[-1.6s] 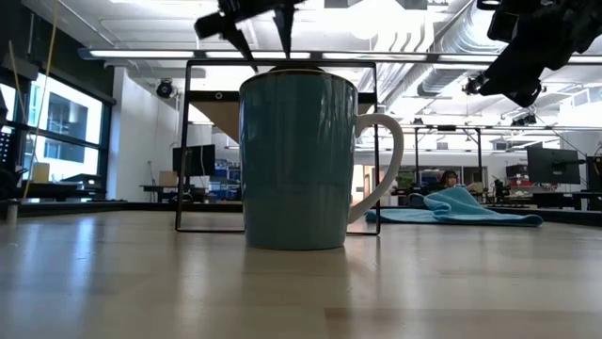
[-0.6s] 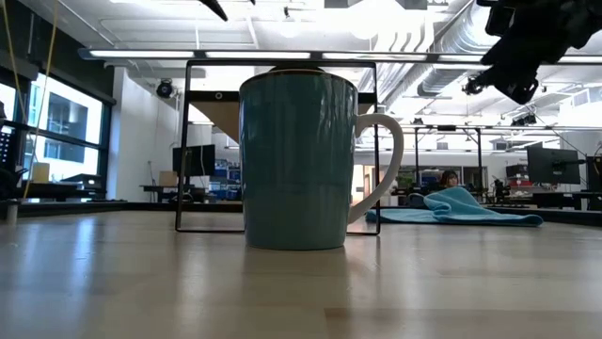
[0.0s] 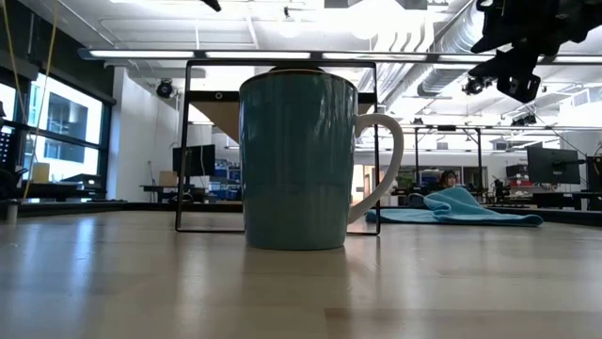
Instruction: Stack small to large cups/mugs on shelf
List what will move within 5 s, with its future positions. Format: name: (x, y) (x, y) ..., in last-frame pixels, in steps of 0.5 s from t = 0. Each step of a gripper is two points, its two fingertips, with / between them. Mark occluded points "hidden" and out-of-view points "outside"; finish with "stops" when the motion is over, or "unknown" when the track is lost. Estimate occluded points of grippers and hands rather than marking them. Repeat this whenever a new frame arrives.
robot's right gripper: (471, 53)/(469, 73) (477, 47)/(474, 69) (509, 53)/(496, 78) (537, 89)/(515, 114) (536, 86)/(516, 112) (512, 41)/(494, 75) (492, 26)/(481, 61) (463, 20)/(455, 54) (431, 42)/(427, 69) stops

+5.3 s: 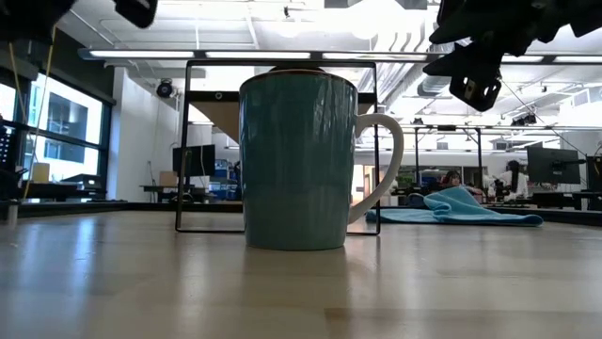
robot's left gripper: outside outside outside outside outside (157, 26)/outside (147, 6)/outside (148, 21)/outside stops
robot's right gripper: (431, 43)/(425, 69) (433, 41)/(427, 68) (426, 47)/(421, 72) (433, 42)/(425, 69) (434, 38)/(427, 66) (434, 11)/(425, 42) outside/(419, 13) (404, 10)/(392, 39) (391, 75)/(387, 89) (378, 23)/(369, 42) (363, 40)/(359, 57)

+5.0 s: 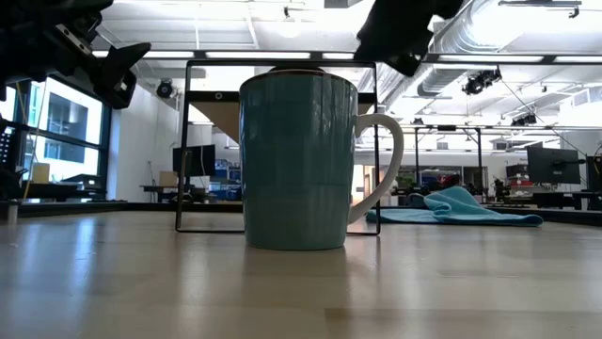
robot's left gripper: (147, 21)/outside (148, 21)/outside (148, 21)/outside (148, 21)/outside (148, 23)/outside (148, 33)/outside stops
robot's right gripper: (363, 40)/(359, 57) (360, 32)/(353, 49) (358, 33)/(351, 51) (349, 11)/(343, 31) outside/(328, 0) outside outside outside (321, 12)/(325, 29) (342, 21)/(344, 37) (316, 24)/(318, 40)

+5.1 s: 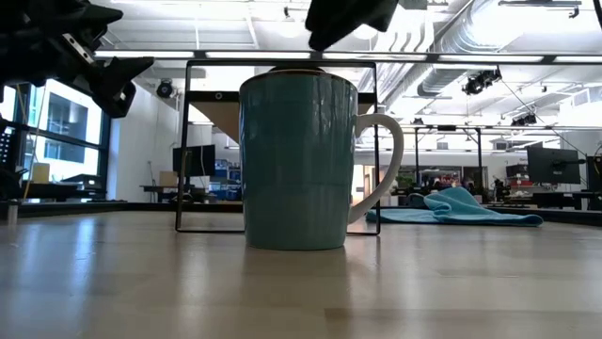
teal mug with white handle: (309, 159) (309, 159) (309, 159) (309, 159) (312, 160) (324, 157) (335, 144) (352, 128) (369, 116) (383, 74) (406, 31)
robot's right gripper: (314, 32)/(317, 47) (299, 66)/(300, 77) (300, 75)/(300, 86) (304, 94)/(304, 104) (302, 101)/(302, 104) (308, 97)/(308, 98) (316, 60)/(316, 60) (335, 52)/(335, 52) (354, 35)/(354, 35) outside outside

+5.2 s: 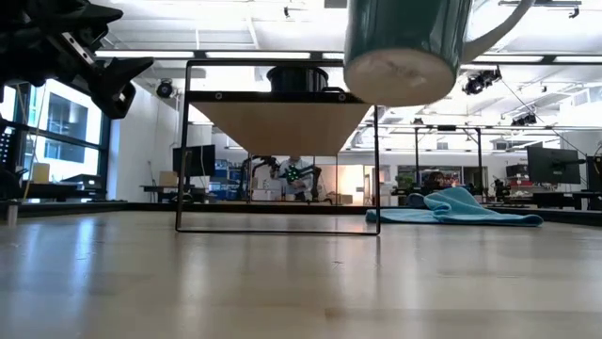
teal mug with white handle: (417, 17) (397, 8) (378, 0) (373, 1) (365, 4) (352, 9) (340, 18) (335, 20) (313, 23) (304, 32) (302, 35)

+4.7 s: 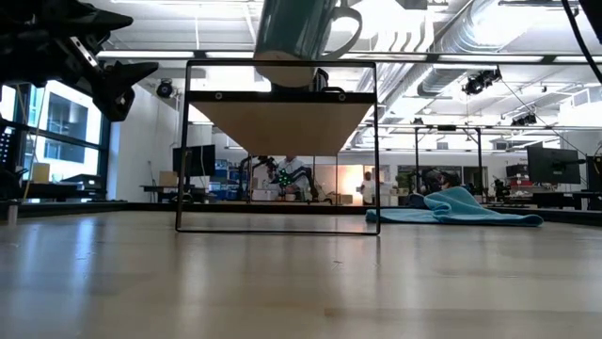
teal mug with white handle: (301, 33) (302, 37) (303, 41) (305, 45) stops
robot's right gripper: outside outside (310, 0)/(310, 0) (305, 5)/(305, 5) (308, 3)/(307, 7) (307, 1)/(306, 7) outside/(303, 6) outside/(297, 5) outside/(296, 3) outside outside

